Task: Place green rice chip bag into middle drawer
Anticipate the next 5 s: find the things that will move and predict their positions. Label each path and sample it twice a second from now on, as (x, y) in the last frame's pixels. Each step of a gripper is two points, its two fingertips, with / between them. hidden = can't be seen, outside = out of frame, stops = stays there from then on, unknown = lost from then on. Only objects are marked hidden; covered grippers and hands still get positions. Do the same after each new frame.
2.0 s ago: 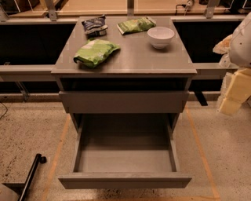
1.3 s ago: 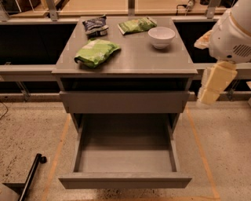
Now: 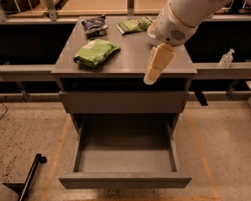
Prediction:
green rice chip bag: (96, 53) (96, 53) (96, 53) (96, 53) (96, 53) (96, 53) (96, 53) (94, 52) (91, 51) stops
robot gripper: (149, 82)/(148, 31) (124, 79)/(126, 32) (107, 77)/(112, 35) (107, 77)/(114, 37) (107, 79)/(117, 42) (102, 74)/(112, 42) (97, 71)/(107, 42) (92, 69)/(102, 41) (87, 68)/(98, 40) (84, 68)/(95, 41) (84, 67)/(93, 44)

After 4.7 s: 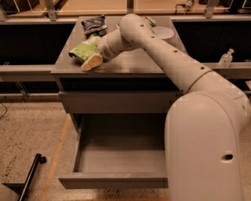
green rice chip bag: (90, 49) (90, 49) (91, 50) (94, 51) (99, 55) (102, 67) (105, 79) (111, 99) (112, 105) (118, 119) (124, 132)
robot gripper: (84, 69)/(94, 42) (84, 67)/(92, 45) (85, 64)/(90, 49) (88, 60)/(90, 51) (91, 51)/(93, 47) (96, 61)/(98, 57) (102, 71)/(104, 66) (108, 90)/(110, 86) (109, 97)/(110, 93) (116, 110)/(118, 107) (124, 123)/(125, 121)

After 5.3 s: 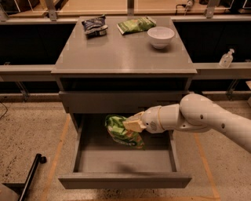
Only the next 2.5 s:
green rice chip bag: (124, 132) (126, 141) (131, 147) (134, 152) (137, 158) (130, 161)
robot gripper: (124, 124)/(125, 121) (126, 131)/(127, 129) (129, 137)/(130, 135) (132, 143)/(134, 140) (136, 148)/(137, 145) (130, 153)/(135, 144)

